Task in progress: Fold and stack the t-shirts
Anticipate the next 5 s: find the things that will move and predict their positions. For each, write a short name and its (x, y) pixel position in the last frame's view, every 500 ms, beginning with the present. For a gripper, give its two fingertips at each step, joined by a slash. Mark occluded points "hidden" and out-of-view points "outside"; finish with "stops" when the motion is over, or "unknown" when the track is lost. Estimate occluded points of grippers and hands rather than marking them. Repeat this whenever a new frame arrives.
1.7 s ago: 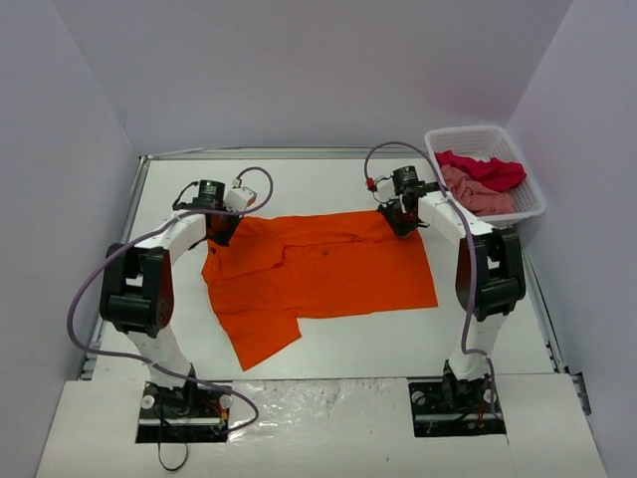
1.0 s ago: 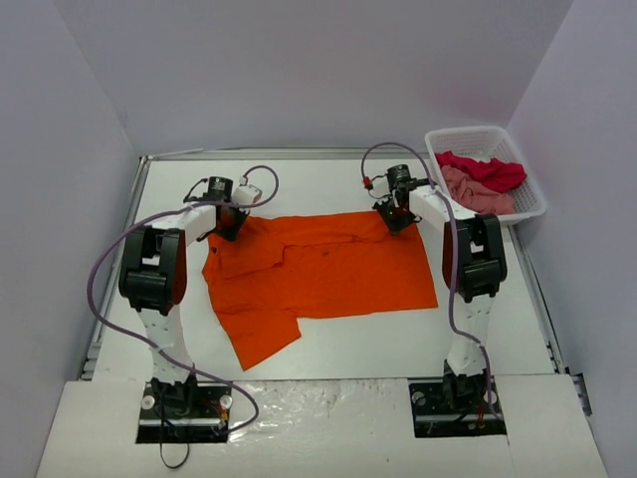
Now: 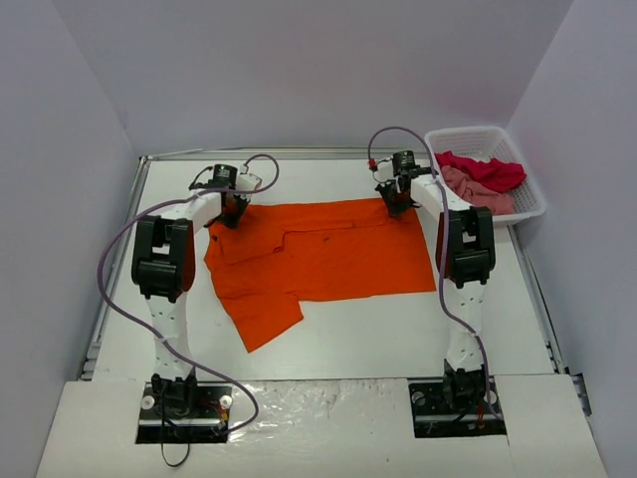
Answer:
robot's left gripper: (230, 227)/(230, 227) (230, 220)/(230, 220) (223, 214)/(229, 218) (206, 185)/(221, 194) (208, 287)/(218, 302) (232, 305)/(236, 323) (237, 314)/(240, 332) (248, 317)/(249, 335) (252, 319)/(253, 337) (251, 324)/(251, 341) (250, 329)/(250, 341)
robot's right gripper: (391, 216)/(391, 216) (388, 208)/(388, 208) (378, 211)/(379, 211) (381, 190)/(387, 186) (403, 245)/(411, 240) (411, 252)/(419, 247) (421, 249)/(430, 245) (423, 252)/(432, 249) stops

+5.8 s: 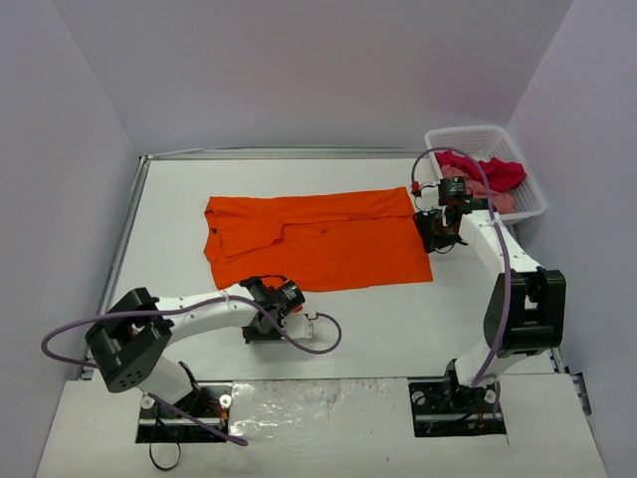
orange t-shirt: (310, 251) (311, 248) (313, 245) (314, 245) (314, 245) (314, 245) (314, 243) (314, 241) (314, 238) stops
robot's left gripper: (250, 333)/(250, 333) (251, 304)/(251, 304) (241, 281)/(241, 281) (239, 280)/(239, 280) (237, 279)/(237, 279) (237, 279)/(237, 279) (234, 278)/(234, 278) (227, 264)/(227, 264) (224, 259)/(224, 259) (226, 247)/(226, 247) (230, 233)/(230, 233)
robot's right gripper: (427, 250)/(436, 247) (432, 255)/(440, 250) (441, 290)/(446, 282) (436, 292)/(440, 285) (430, 282)/(434, 274) (428, 276)/(428, 274) (428, 274)/(428, 274) (428, 278)/(428, 278) (427, 260)/(427, 260) (424, 251)/(424, 251) (422, 245)/(422, 245)

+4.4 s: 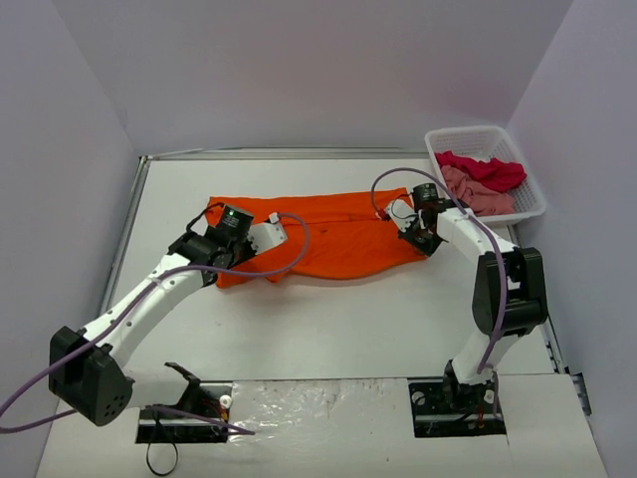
robot's left gripper: (224, 252)/(224, 252) (228, 238)/(228, 238) (233, 229)/(233, 229) (235, 221)/(235, 221) (237, 220)/(237, 220) (236, 217)/(236, 217) (238, 218)/(238, 218) (241, 214)/(241, 214) (239, 212)/(239, 212) stops
robot's right gripper: (425, 254)/(425, 254) (423, 246)/(423, 246) (421, 244)/(421, 244) (420, 241)/(420, 241) (420, 244)/(420, 244) (419, 243)/(419, 243) (419, 242)/(419, 242) (417, 241)/(423, 235) (414, 241)/(427, 230) stops

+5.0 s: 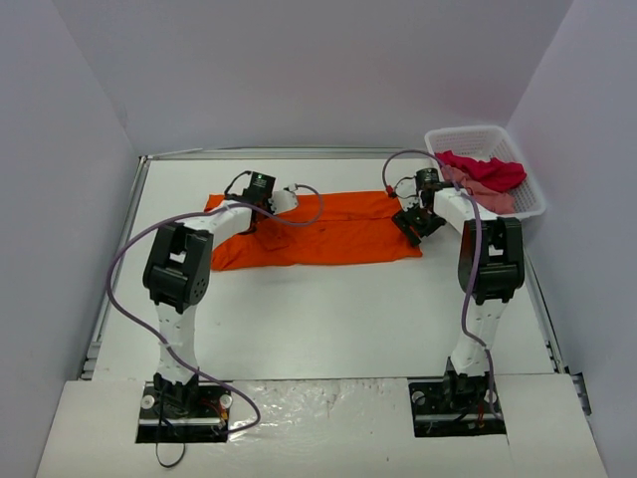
robot's left gripper: (240, 207)/(243, 214) (233, 212)/(238, 222) (232, 217)/(240, 227) (258, 237)/(263, 247) (260, 247)/(264, 257) (264, 242)/(268, 252) (266, 249)/(266, 250) (269, 232)/(269, 232) (279, 218)/(279, 218) (282, 225)/(283, 227) (288, 222)/(289, 225)
robot's right gripper: (414, 245)/(427, 234) (412, 246)/(428, 234) (412, 216)/(430, 202) (408, 243)/(426, 229) (408, 242)/(426, 228) (408, 244)/(427, 231) (410, 242)/(429, 229) (410, 243)/(429, 230) (410, 245)/(428, 232) (409, 250)/(427, 237) (409, 251)/(427, 238)

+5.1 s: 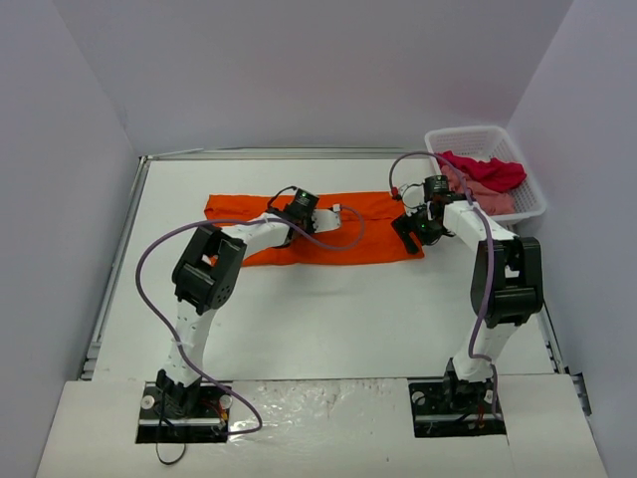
robot's left gripper: (288, 221)/(289, 225) (285, 206)/(291, 222) (259, 201)/(265, 208) (254, 245)/(254, 245) (247, 247)/(247, 247) (224, 252)/(227, 255) (221, 254)/(226, 259) (215, 258)/(223, 267) (213, 263)/(219, 270) (217, 268)/(217, 268) (212, 267)/(212, 267)
robot's right gripper: (409, 251)/(427, 238) (410, 251)/(428, 238) (416, 228)/(425, 222) (408, 207)/(408, 207) (398, 199)/(398, 199) (391, 220)/(391, 220) (398, 237)/(398, 237) (399, 247)/(399, 247) stops

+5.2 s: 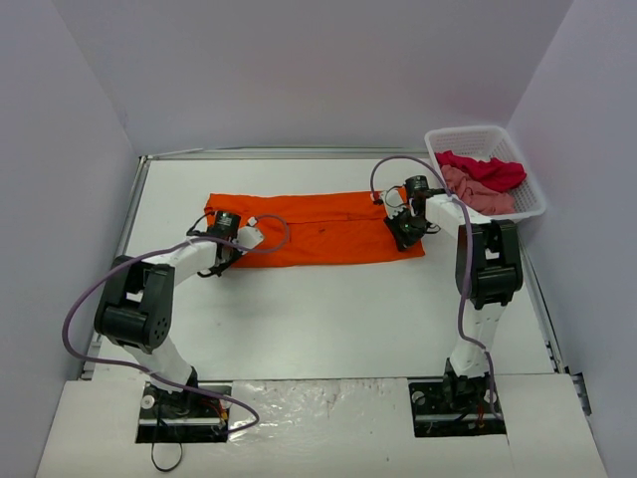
robot's left gripper: (211, 266)/(211, 266) (206, 259)/(206, 259) (211, 270)/(211, 270) (210, 270)/(210, 270) (208, 269)/(209, 269) (201, 264)/(207, 268) (186, 249)/(194, 255) (196, 257)/(197, 257) (211, 250)/(211, 250) (219, 256)/(219, 256) (222, 264)/(222, 264)
robot's right gripper: (399, 250)/(399, 250) (399, 250)/(399, 250) (399, 249)/(399, 249) (399, 249)/(399, 249) (399, 249)/(399, 249) (399, 249)/(399, 249) (399, 248)/(399, 248) (395, 249)/(404, 242) (392, 230)/(398, 224) (393, 200)/(393, 200) (386, 204)/(386, 204)

